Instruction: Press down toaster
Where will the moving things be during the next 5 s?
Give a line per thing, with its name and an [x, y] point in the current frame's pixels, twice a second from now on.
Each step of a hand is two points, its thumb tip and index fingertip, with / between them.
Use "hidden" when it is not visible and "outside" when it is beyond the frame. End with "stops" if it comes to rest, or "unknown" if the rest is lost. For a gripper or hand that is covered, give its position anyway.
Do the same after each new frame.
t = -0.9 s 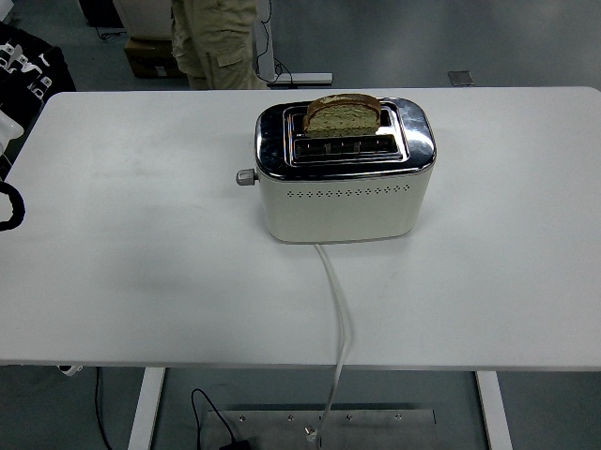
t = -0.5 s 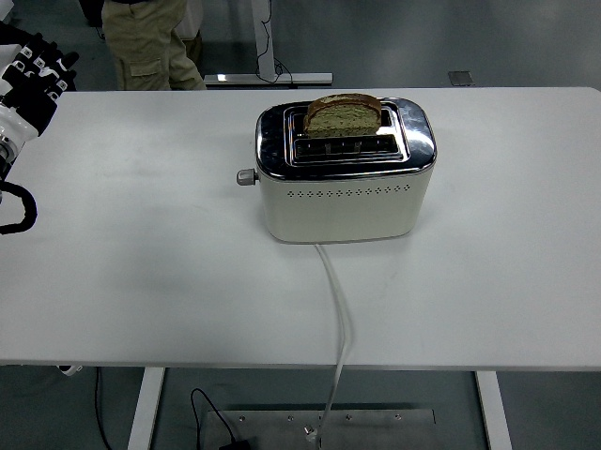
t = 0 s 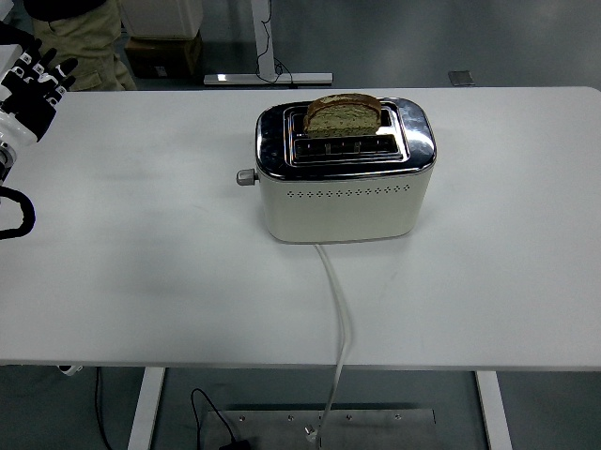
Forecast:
black and white robot hand: [73, 80]/[76, 61] [68, 75]/[72, 55] [70, 80]/[76, 62] [119, 84]/[113, 65] [151, 96]/[139, 64] [172, 195]/[201, 116] [152, 224]/[197, 147] [161, 229]/[206, 155] [186, 234]/[231, 164] [187, 239]/[232, 171] [190, 243]/[235, 176]

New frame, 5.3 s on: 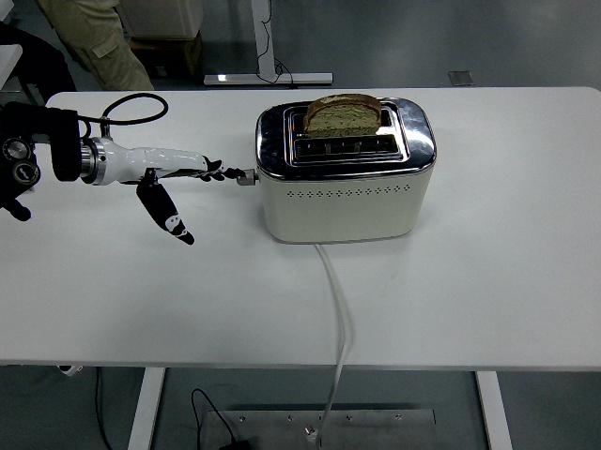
silver toaster lever: [246, 177] [247, 181] [250, 189] [252, 197] [252, 202] [250, 195] [252, 177] stops
slice of bread: [343, 123] [343, 126] [344, 134] [345, 139] [341, 138] [336, 127] [344, 114] stops
black and white robot hand: [193, 244]/[239, 176] [198, 246]/[242, 180] [201, 254]/[243, 190] [206, 260]/[246, 198] [204, 267]/[243, 206] [182, 269]/[220, 208] [157, 217]/[190, 152] [135, 103]/[147, 47] [77, 35]/[80, 10] [26, 22]/[41, 2] [37, 30]/[36, 9]

